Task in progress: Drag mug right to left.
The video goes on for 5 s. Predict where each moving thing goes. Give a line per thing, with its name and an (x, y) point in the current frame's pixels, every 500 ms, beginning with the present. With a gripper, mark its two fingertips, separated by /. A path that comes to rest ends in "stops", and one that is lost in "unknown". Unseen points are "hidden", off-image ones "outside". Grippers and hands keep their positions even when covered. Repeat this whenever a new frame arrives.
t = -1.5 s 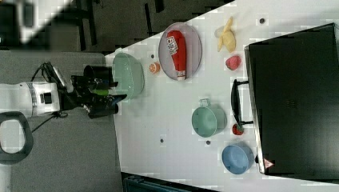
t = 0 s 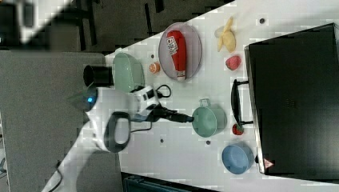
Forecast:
green mug: (209, 120) (209, 120) (212, 121) (211, 120) (207, 119) (194, 118) (181, 120) (172, 117) (163, 115) (153, 116) (153, 117)
black robot gripper: (190, 119)/(194, 119) (203, 119)/(201, 119) (206, 121)/(205, 121) (205, 121)/(204, 121) (198, 119)/(197, 119) (185, 121)/(184, 121) (173, 118)/(172, 118) (165, 118)/(164, 118) (156, 118)/(155, 118) (146, 119)/(145, 119) (125, 104)/(128, 109)

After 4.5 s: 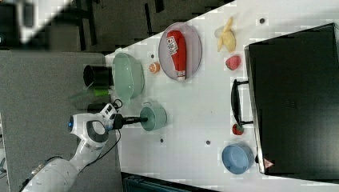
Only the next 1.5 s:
black robot gripper: (147, 119)/(146, 119) (125, 104)/(128, 110) (104, 90)/(110, 100) (82, 75)/(92, 90)

